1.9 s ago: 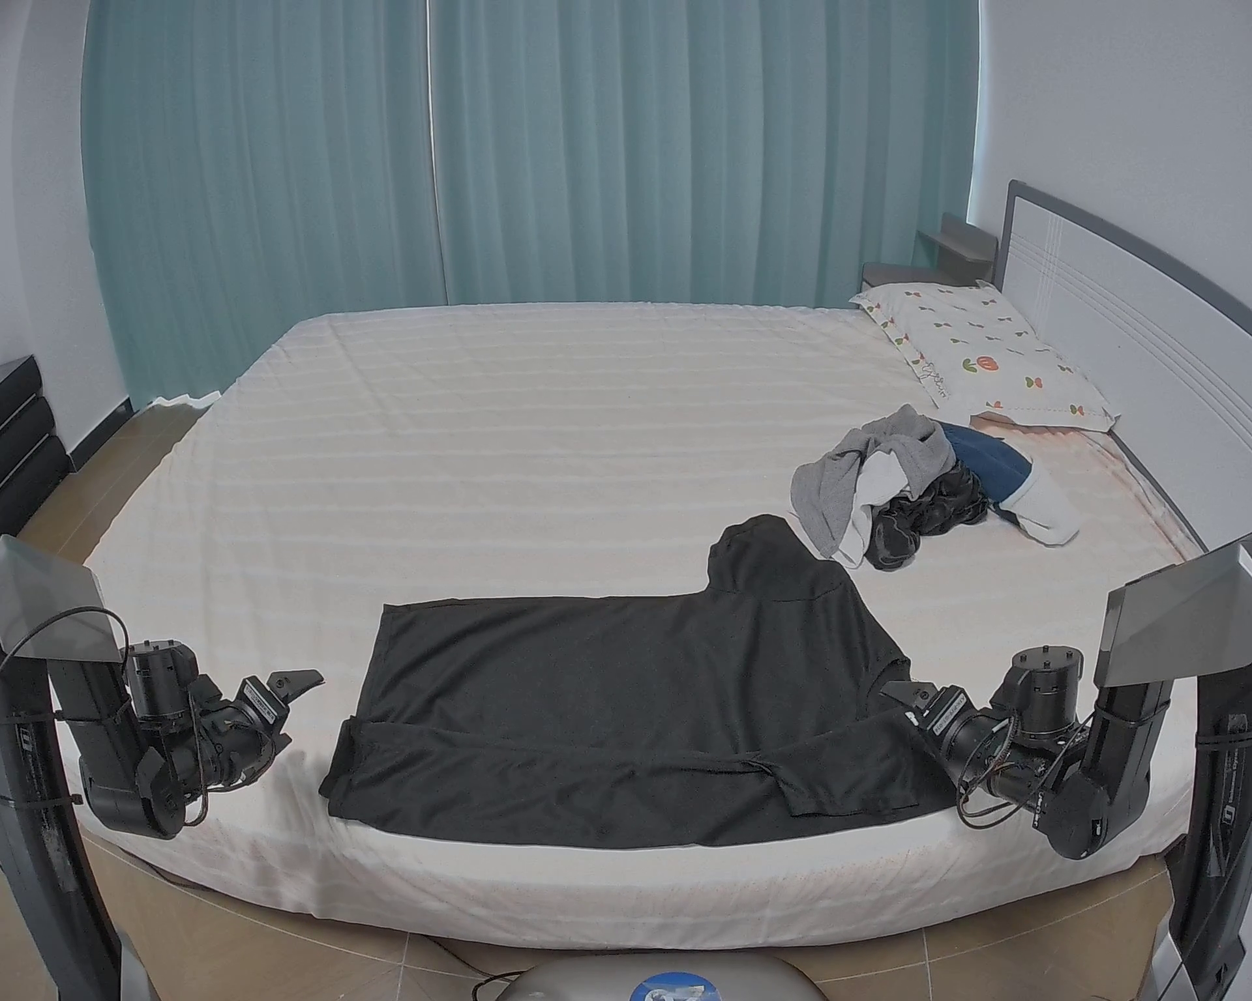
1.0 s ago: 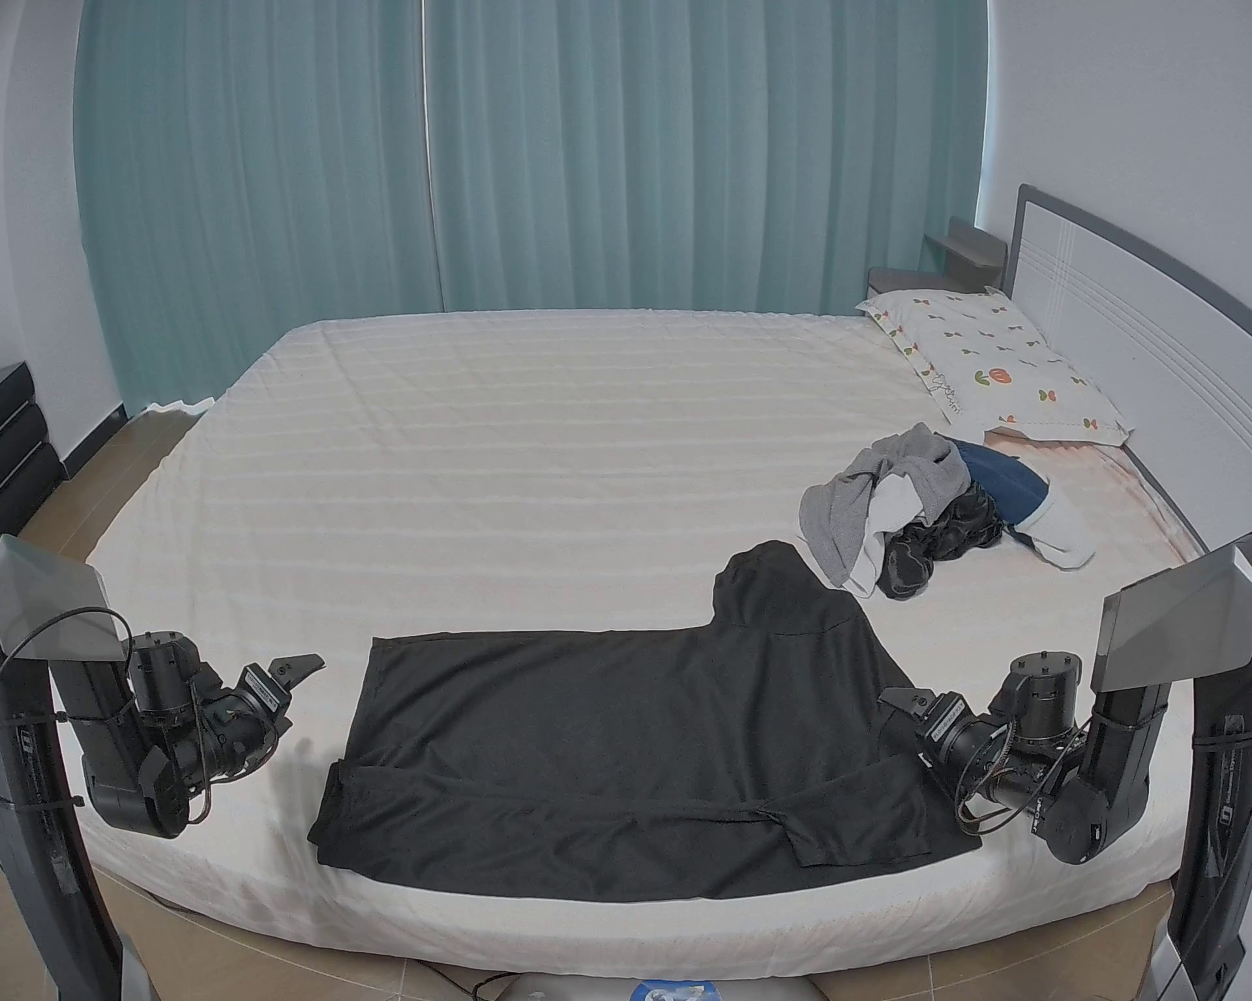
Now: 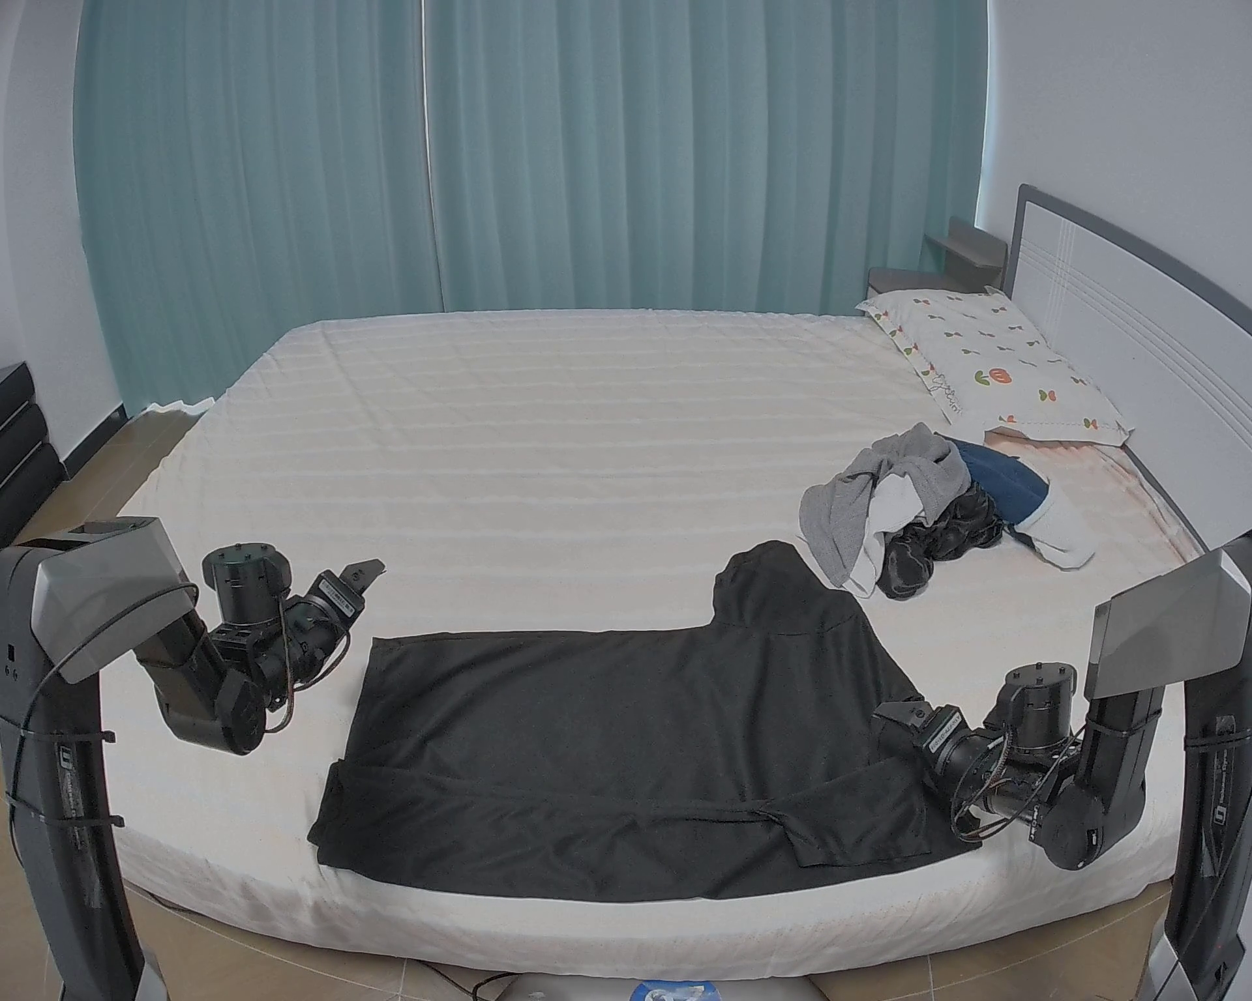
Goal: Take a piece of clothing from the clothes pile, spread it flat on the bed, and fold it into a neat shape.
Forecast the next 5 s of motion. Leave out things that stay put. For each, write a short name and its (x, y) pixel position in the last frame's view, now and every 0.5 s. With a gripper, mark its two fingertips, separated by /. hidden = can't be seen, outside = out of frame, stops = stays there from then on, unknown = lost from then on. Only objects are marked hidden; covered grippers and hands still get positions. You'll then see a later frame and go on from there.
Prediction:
robot's left gripper: (339, 622)/(381, 564) (361, 625)/(409, 576) (366, 644)/(416, 599) (372, 646)/(416, 607) (381, 628)/(384, 626) (374, 617)/(377, 614) (373, 618)/(375, 615) (372, 619)/(374, 616) (368, 617)/(371, 614) (355, 598)/(357, 595) (344, 594)/(346, 591)
robot's right gripper: (883, 703)/(918, 763) (881, 708)/(917, 767) (880, 708)/(916, 767) (880, 707)/(916, 766) (876, 681)/(914, 738) (857, 601)/(906, 648) (834, 551)/(887, 590) (826, 573)/(871, 605) (858, 584)/(861, 586) (869, 552)/(871, 554) (877, 559)/(879, 561)

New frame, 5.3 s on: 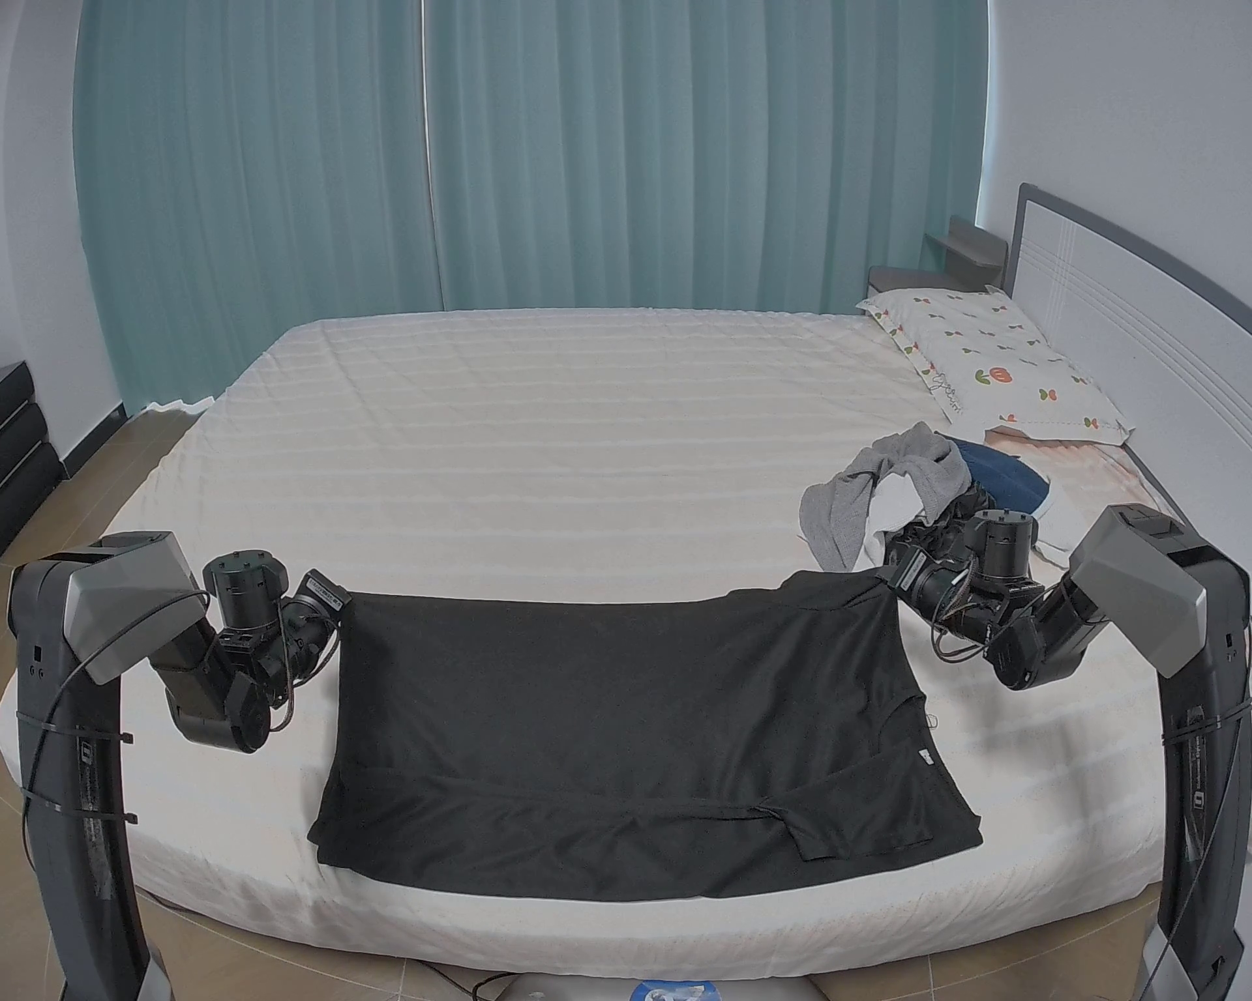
black T-shirt: (638, 741) (636, 752) (636, 748) (639, 738) (637, 750) (636, 762) (642, 782) stops
robot's left gripper: (340, 594)/(341, 591) (347, 606)/(349, 603) (331, 592)/(332, 589) (325, 581)/(326, 577) (325, 588)/(326, 585) (326, 617)/(327, 614) (319, 664)/(321, 663) (343, 729)/(345, 729) (328, 738)/(366, 740) (321, 711)/(363, 676) (344, 703)/(390, 657)
robot's right gripper: (888, 566)/(891, 568) (904, 595)/(906, 597) (902, 591)/(905, 592) (880, 547)/(883, 548) (887, 578)/(890, 580) (904, 624)/(906, 625) (918, 689)/(921, 690) (923, 741)/(926, 741) (902, 739)/(946, 743) (910, 670)/(950, 702) (913, 643)/(945, 693)

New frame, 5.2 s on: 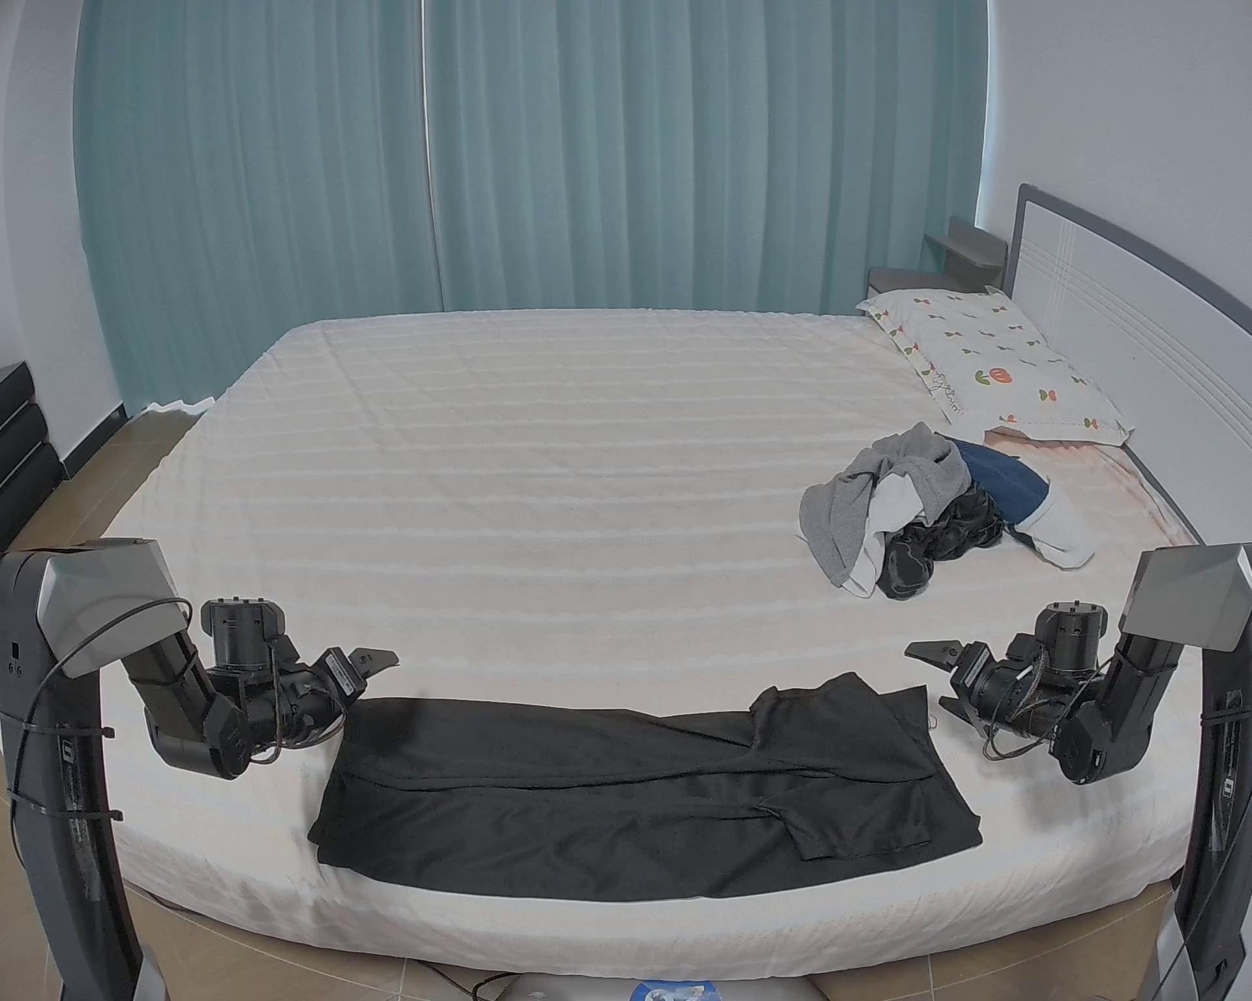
robot's left gripper: (346, 705)/(394, 658) (344, 707)/(391, 670) (358, 688)/(361, 686) (346, 679)/(349, 676) (341, 679)/(344, 677) (320, 696)/(365, 647) (323, 686)/(364, 632) stops
robot's right gripper: (913, 642)/(944, 692) (907, 643)/(939, 692) (896, 657)/(915, 682) (927, 661)/(928, 664) (928, 661)/(930, 663) (915, 622)/(953, 666) (852, 671)/(905, 696) (878, 702)/(889, 706) (903, 722)/(906, 722) (909, 732)/(912, 733) (895, 688)/(945, 729)

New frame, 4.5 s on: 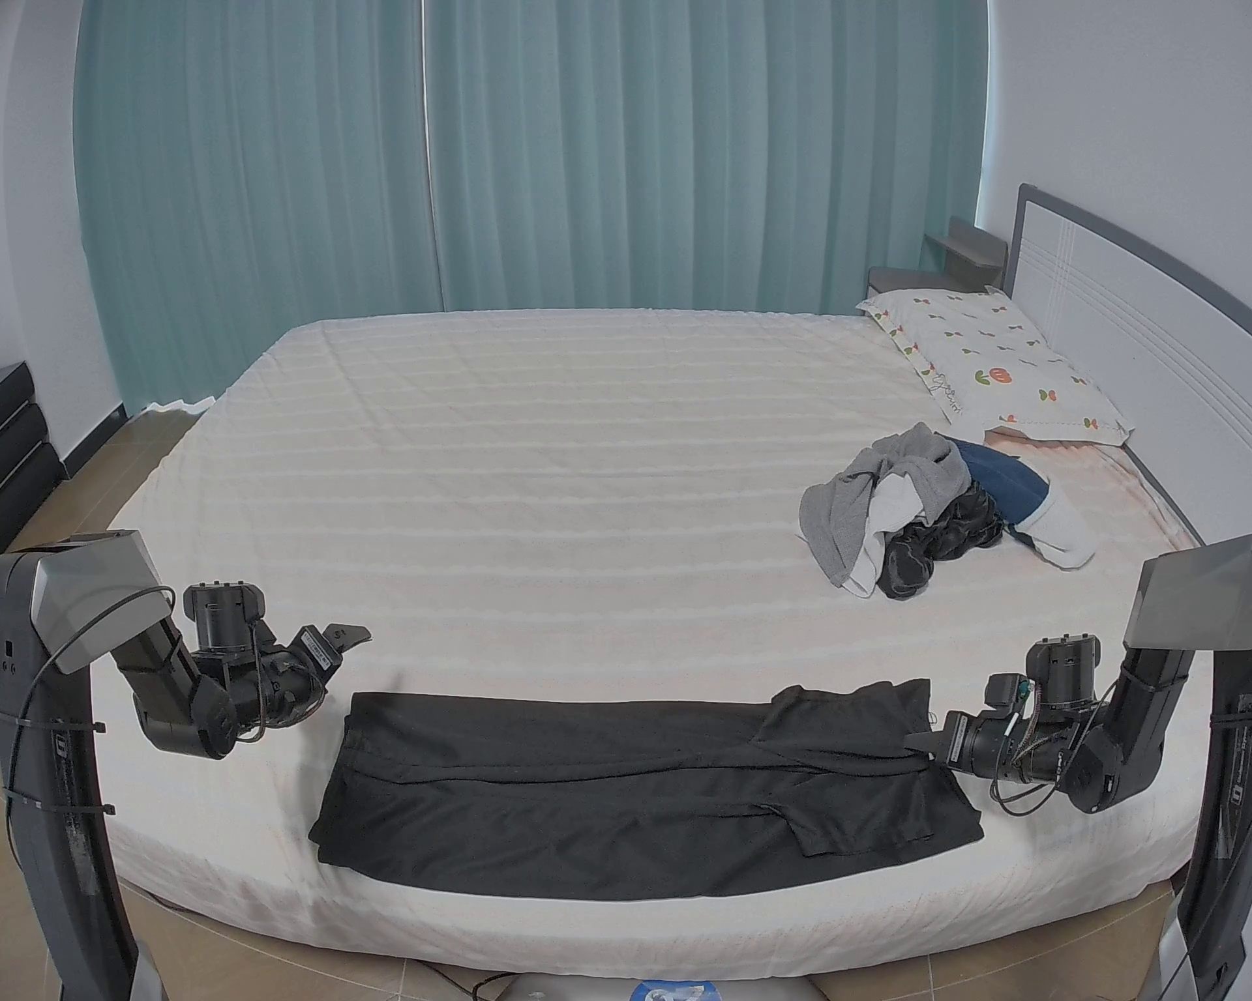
robot's left gripper: (324, 686)/(366, 634) (325, 686)/(366, 634) (324, 686)/(366, 633) (324, 684)/(366, 631) (318, 690)/(367, 647) (332, 721)/(393, 682) (330, 744)/(403, 718) (350, 745)/(385, 736) (350, 725)/(354, 723) (334, 629)/(337, 626) (324, 681)/(327, 680)
robot's right gripper: (909, 732)/(912, 733) (895, 688)/(945, 729) (854, 698)/(904, 757) (851, 697)/(902, 758) (875, 728)/(879, 732) (880, 701)/(883, 704) (881, 693)/(884, 696) (880, 696)/(883, 699) (879, 683)/(882, 687) (885, 599)/(887, 603) (889, 690)/(892, 693)

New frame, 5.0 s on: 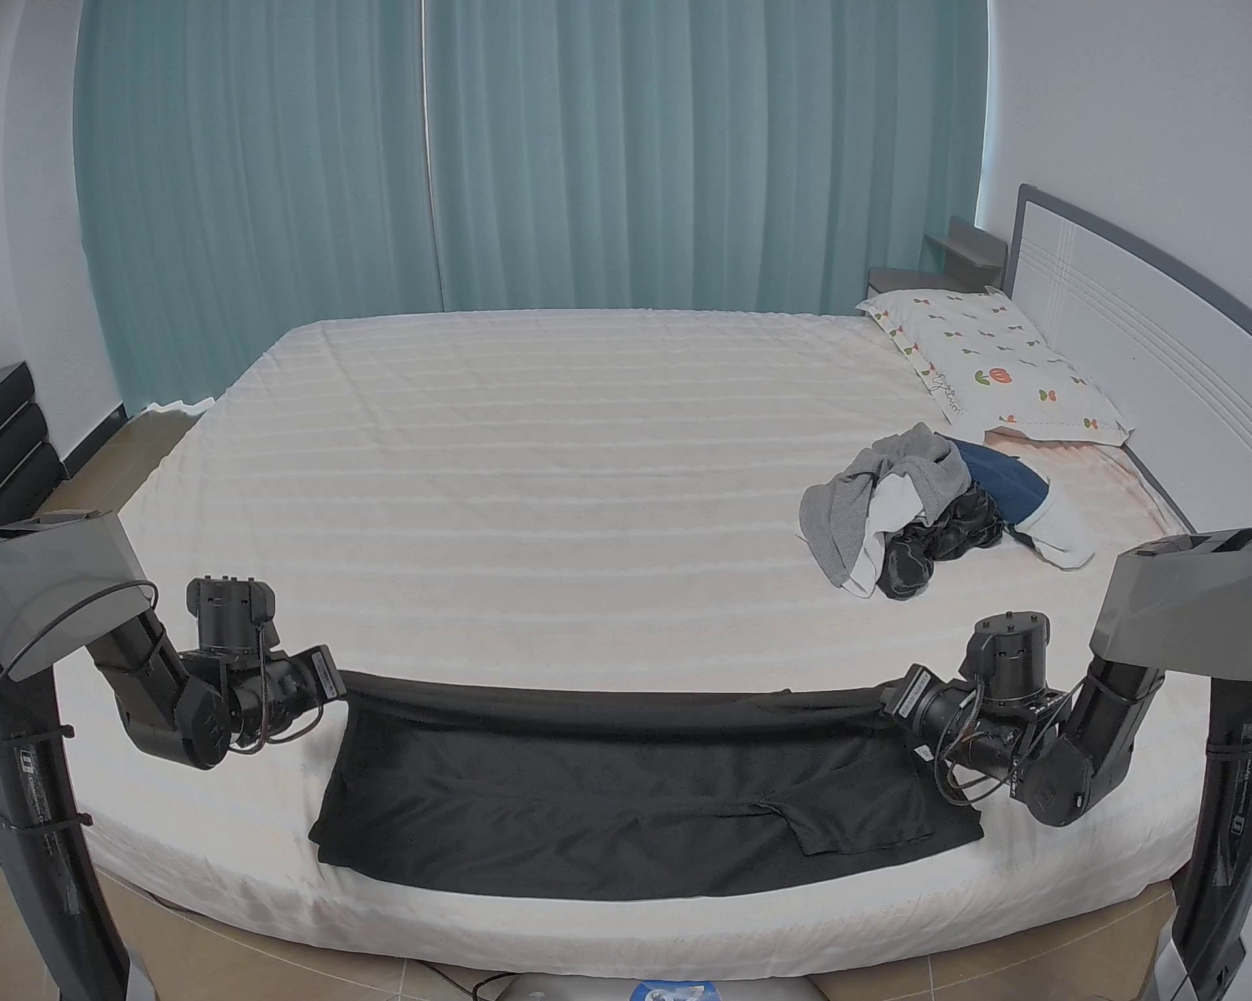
robot's left gripper: (324, 681)/(327, 680) (339, 752)/(343, 751) (305, 748)/(382, 740) (321, 705)/(393, 671) (351, 779)/(410, 725) (323, 793)/(388, 752) (311, 823)/(382, 794) (340, 828)/(352, 824) (336, 838)/(352, 833) (306, 810)/(374, 779) (316, 737)/(382, 699)
robot's right gripper: (889, 690)/(892, 693) (889, 753)/(892, 754) (872, 709)/(932, 744) (888, 749)/(932, 809) (888, 766)/(927, 828) (887, 788)/(926, 847) (884, 795)/(924, 853) stops

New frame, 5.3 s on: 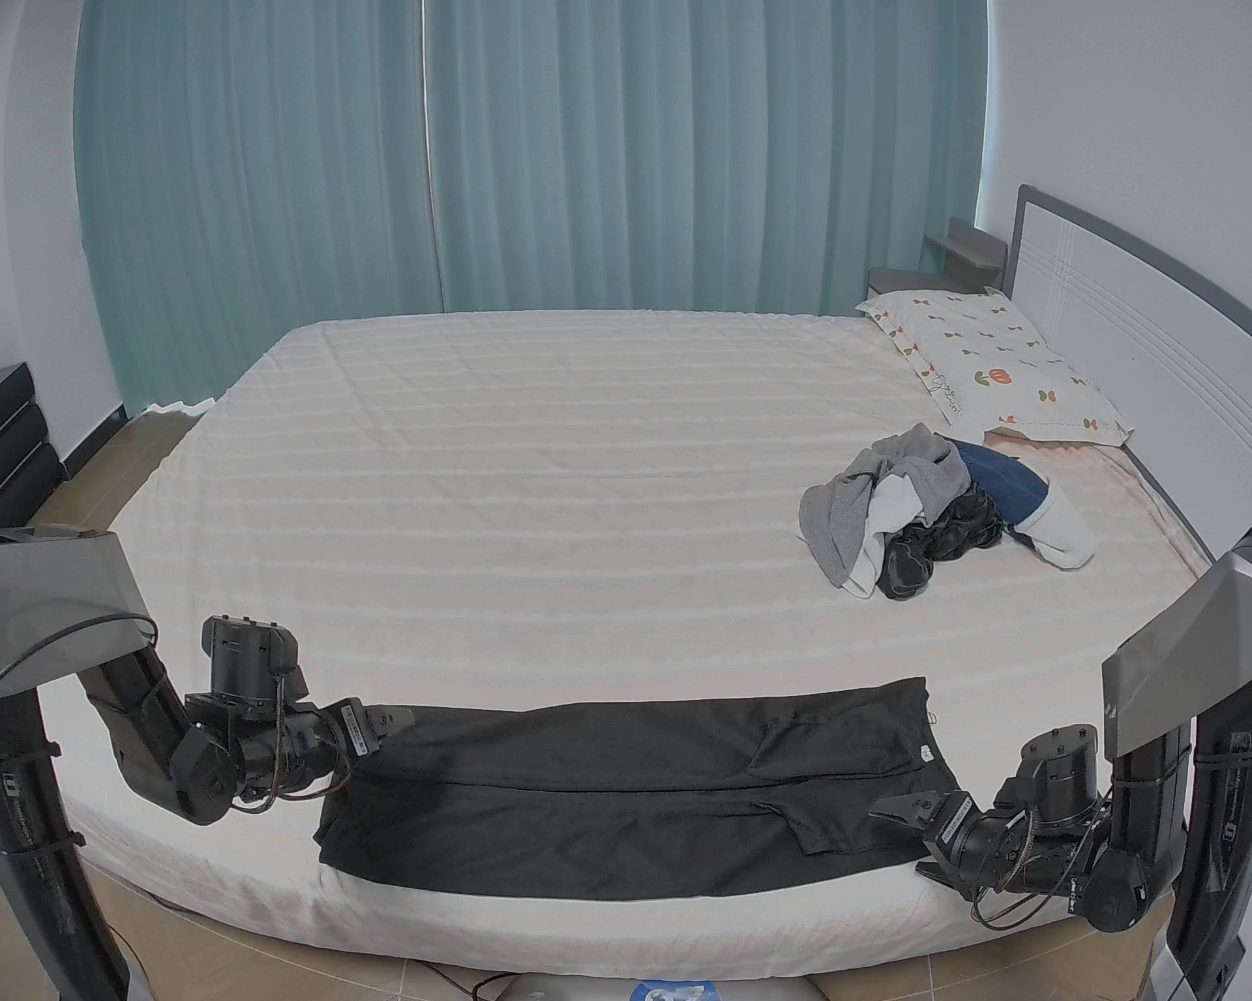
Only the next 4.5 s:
black T-shirt: (644, 792) (644, 792) (644, 792) (644, 792) (644, 791) (644, 789) (646, 777) (652, 760) stops
robot's left gripper: (335, 747)/(408, 721) (333, 766)/(406, 748) (336, 769)/(408, 752) (365, 756)/(371, 755) (357, 742)/(363, 740) (351, 739)/(357, 737) (351, 734)/(356, 732) (354, 708)/(359, 705) (401, 691)/(406, 687) (436, 679)/(442, 675)
robot's right gripper: (878, 800)/(920, 857) (878, 801)/(920, 858) (878, 801)/(920, 858) (878, 801)/(920, 858) (887, 781)/(924, 843) (914, 750)/(943, 818) (955, 723)/(974, 795) (963, 717)/(980, 790) (956, 727)/(974, 799) (954, 731)/(973, 802)

